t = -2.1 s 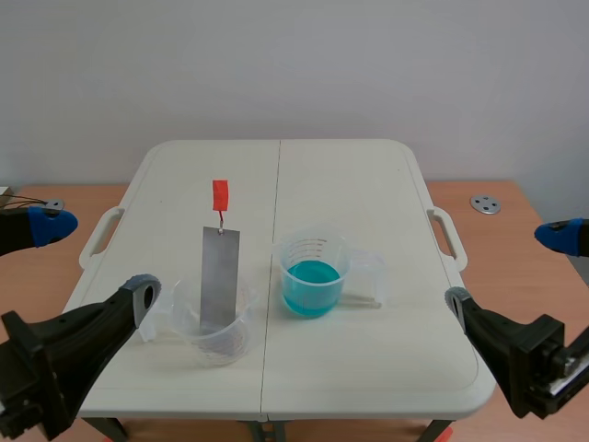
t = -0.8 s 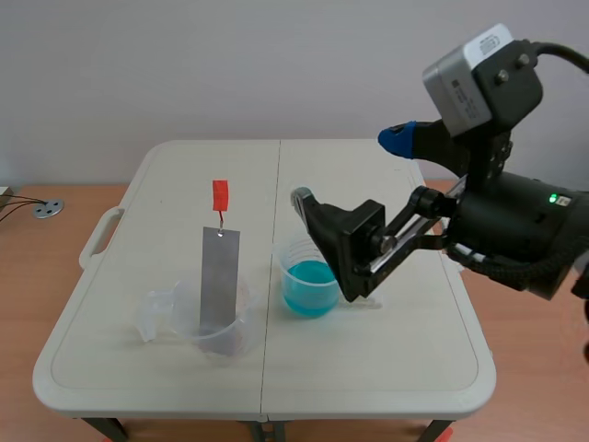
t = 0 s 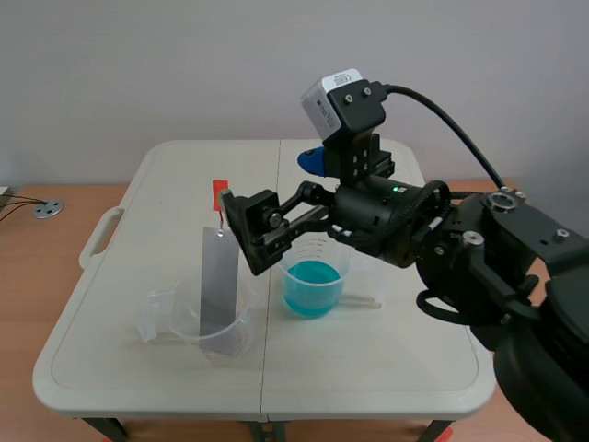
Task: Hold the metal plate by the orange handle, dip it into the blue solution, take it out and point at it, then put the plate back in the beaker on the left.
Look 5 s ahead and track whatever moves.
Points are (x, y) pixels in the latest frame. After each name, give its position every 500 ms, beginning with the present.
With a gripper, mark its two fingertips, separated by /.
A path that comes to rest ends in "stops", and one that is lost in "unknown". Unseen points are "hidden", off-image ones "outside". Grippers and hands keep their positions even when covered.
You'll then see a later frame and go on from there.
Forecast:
metal plate with orange handle: (219, 280) (219, 280) (219, 280) (219, 280) (218, 280) (213, 280) (204, 275) (195, 263) (178, 240) (163, 199) (207, 164)
robot's right gripper: (234, 195)/(306, 164) (195, 203)/(264, 177) (168, 202)/(240, 184) (160, 207)/(231, 194) (169, 206)/(223, 195) (189, 201)/(207, 198) (170, 210)/(171, 209) (164, 206)/(165, 205) (138, 184)/(140, 183) (117, 110)/(120, 108) (193, 49)/(195, 48)

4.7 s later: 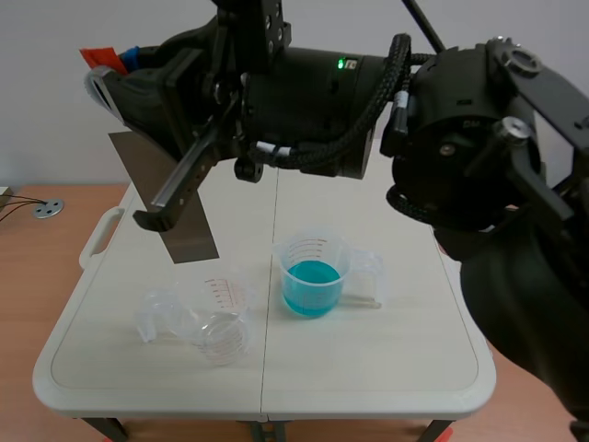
metal plate with orange handle: (160, 180) (239, 153) (302, 136) (316, 140) (320, 138) (319, 137) (319, 136) (320, 142) (324, 170) (328, 199) (323, 234)
robot's left gripper: outside outside outside (121, 290)/(121, 290) (227, 250)/(227, 250) (253, 219)/(253, 219) (254, 223)/(254, 223) (171, 219)/(171, 219) outside outside outside
robot's right gripper: (109, 79)/(112, 77) (233, 39)/(235, 38) (296, 24)/(297, 23) (314, 42)/(316, 41) (315, 44)/(317, 43) (315, 40)/(317, 39) (315, 40)/(317, 39) (315, 43)/(317, 42) (306, 79)/(308, 78) (323, 123)/(324, 123) (324, 180)/(326, 180)

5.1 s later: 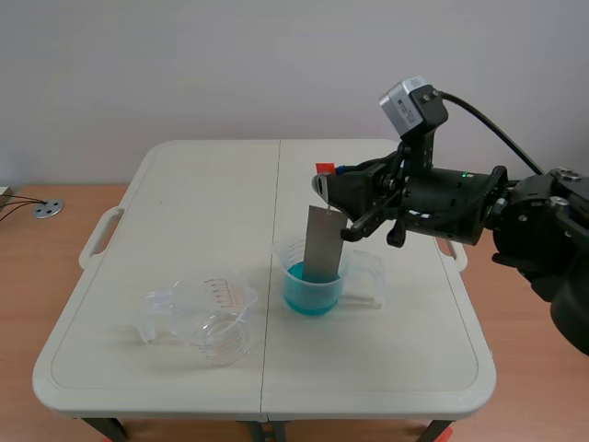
metal plate with orange handle: (322, 241) (322, 242) (322, 242) (322, 242) (322, 242) (326, 213) (330, 177) (330, 145) (325, 136) stops
robot's left gripper: outside outside outside outside outside outside outside outside outside (39, 269)/(39, 269) (212, 257)/(212, 257)
robot's right gripper: (322, 182)/(324, 181) (317, 184)/(318, 184) (317, 184)/(318, 184) (317, 184)/(318, 184) (317, 184)/(318, 183) (318, 176)/(319, 175) (317, 112)/(318, 111) (327, 52)/(329, 51) (321, 37)/(323, 36) stops

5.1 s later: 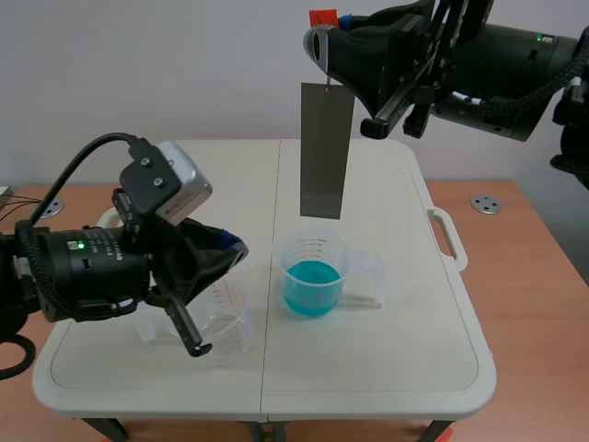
metal plate with orange handle: (325, 133) (325, 133) (325, 133) (324, 127) (288, 118) (221, 140) (172, 169) (167, 180) (168, 183) (176, 209) (187, 240)
robot's left gripper: (235, 251)/(235, 251) (266, 227)/(266, 227) (263, 229)/(263, 229) (133, 229)/(133, 229) outside outside outside outside outside stops
robot's right gripper: (321, 37)/(323, 36) (321, 37)/(323, 36) (321, 37)/(323, 36) (321, 35)/(323, 35) (278, 11)/(279, 10) (188, 32)/(190, 31) (113, 61)/(115, 60) (118, 75)/(120, 73) (121, 81)/(124, 79) (133, 120)/(135, 119) (152, 164)/(154, 162)

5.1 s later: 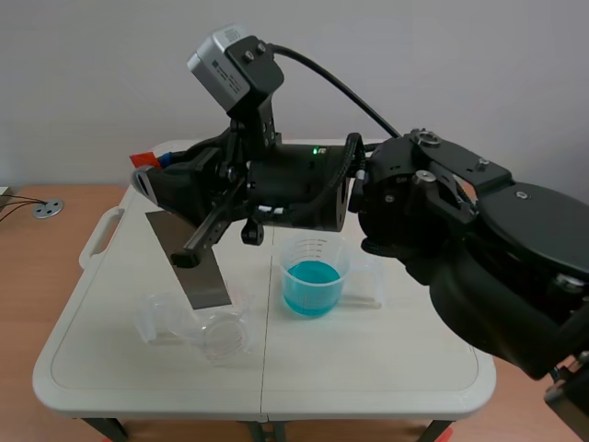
metal plate with orange handle: (189, 247) (202, 285) (205, 293) (219, 278) (217, 279) stops
robot's left gripper: outside outside outside outside outside outside outside outside/(96, 404) (58, 319)/(149, 387) (58, 319)/(149, 387) unknown
robot's right gripper: (148, 175)/(149, 174) (167, 230)/(169, 229) (167, 245)/(170, 242) (182, 229)/(226, 195) (231, 208)/(287, 168) (340, 178)/(400, 129) (390, 222)/(458, 168) (393, 246)/(462, 191) (402, 244)/(475, 193) (402, 244)/(475, 193) unknown

